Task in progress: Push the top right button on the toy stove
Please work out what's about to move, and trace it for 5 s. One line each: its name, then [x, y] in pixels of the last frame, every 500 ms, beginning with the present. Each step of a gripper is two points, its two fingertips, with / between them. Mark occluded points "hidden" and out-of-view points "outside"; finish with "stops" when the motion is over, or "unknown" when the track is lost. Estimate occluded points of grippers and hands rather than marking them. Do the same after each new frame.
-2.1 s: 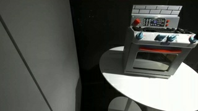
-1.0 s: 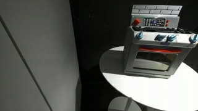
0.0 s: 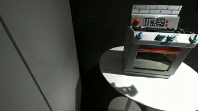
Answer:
black robot gripper: outside outside outside outside outside outside [193, 8]/[197, 8] [186, 12]/[197, 11] [181, 14]/[197, 14] [179, 16]/[197, 15] [179, 16]/[197, 16]

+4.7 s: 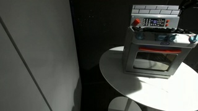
black robot gripper: [179, 16]/[197, 15] [178, 16]/[197, 16] [174, 17]/[193, 17] [170, 19]/[189, 19] [169, 20]/[187, 20] [168, 21]/[186, 21] [167, 22]/[184, 22] stops

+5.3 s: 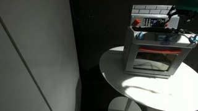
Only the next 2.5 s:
black robot gripper: [167, 22]/[185, 23] [166, 22]/[184, 23] [166, 22]/[184, 23] [167, 22]/[185, 23] [169, 20]/[187, 22] [175, 17]/[193, 20]

